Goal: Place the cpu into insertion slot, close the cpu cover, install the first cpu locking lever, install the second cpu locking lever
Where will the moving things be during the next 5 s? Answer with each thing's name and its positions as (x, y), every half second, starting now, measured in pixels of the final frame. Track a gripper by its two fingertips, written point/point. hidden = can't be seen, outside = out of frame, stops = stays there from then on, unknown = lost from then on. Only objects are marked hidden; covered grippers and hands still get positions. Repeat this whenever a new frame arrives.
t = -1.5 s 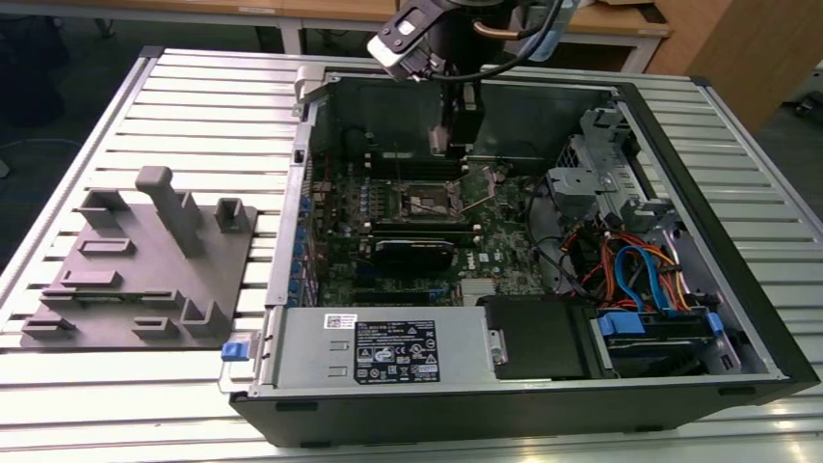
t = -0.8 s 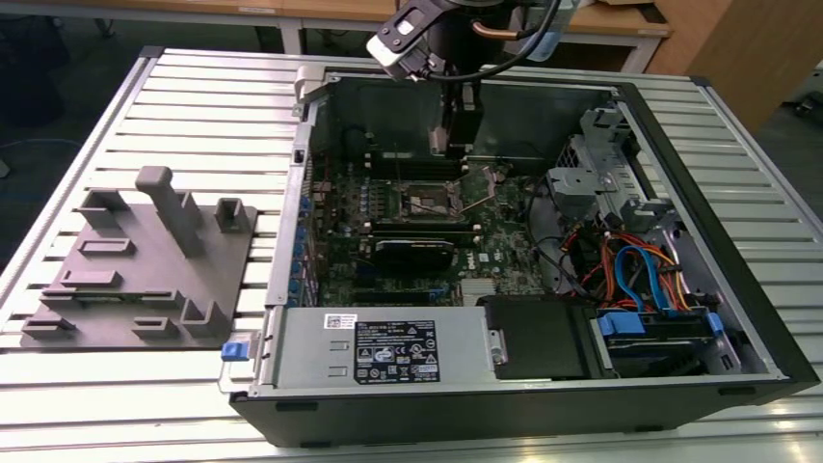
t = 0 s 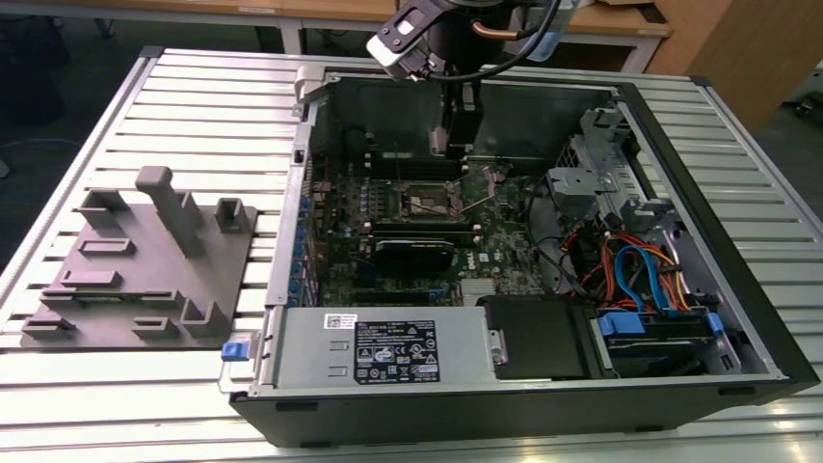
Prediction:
silver CPU chip: (449, 140) (449, 140) (449, 140) (449, 140) (448, 143) (447, 148) (446, 153) (444, 158) (443, 163) (442, 168) (440, 172)
gripper: (452, 167)/(449, 141) (452, 167)/(449, 141) (452, 167)/(449, 141) (452, 167)/(449, 141) (451, 169)/(448, 143) (450, 174)/(447, 148) (450, 179)/(445, 153) (449, 183)/(444, 158) (448, 188)/(443, 163) (447, 193)/(442, 168) (445, 197)/(440, 172)

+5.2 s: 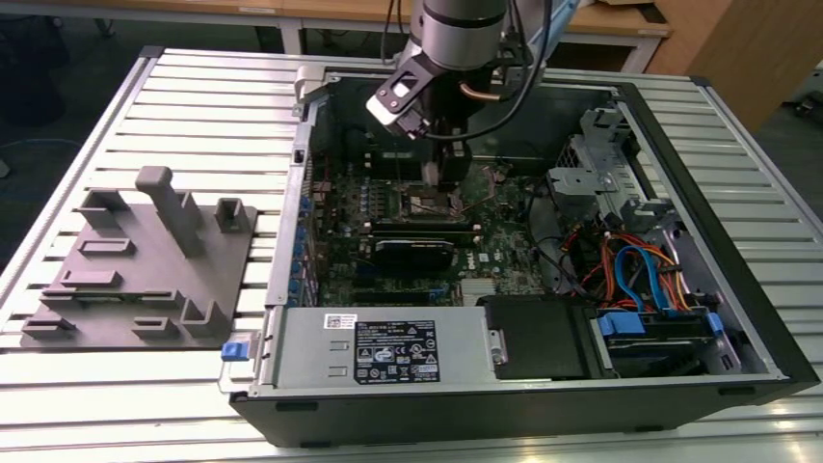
silver CPU chip: (440, 174) (439, 174) (439, 175) (439, 176) (438, 177) (437, 180) (436, 183) (434, 186) stops

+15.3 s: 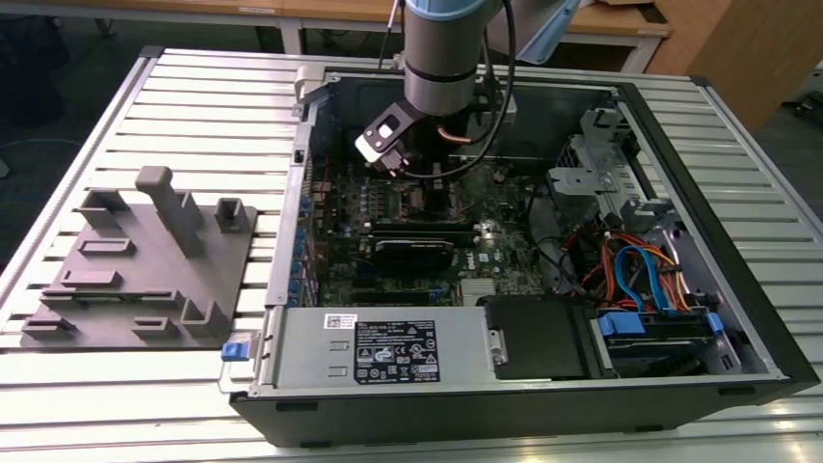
gripper: (429, 224)/(427, 196) (430, 222)/(427, 195) (430, 219)/(427, 192) (431, 215)/(428, 190) (430, 210)/(428, 194) (430, 205)/(429, 199) (429, 202)/(429, 202) stops

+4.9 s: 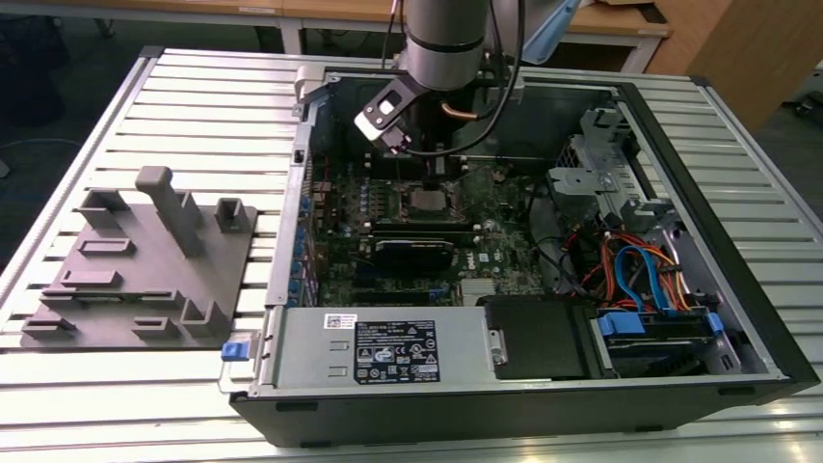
gripper: (430, 197)/(430, 197) (431, 192)/(431, 192) (430, 192)/(430, 192) (430, 190)/(430, 190) (431, 186)/(431, 186) (431, 184)/(431, 183) (432, 181)/(432, 181) stops

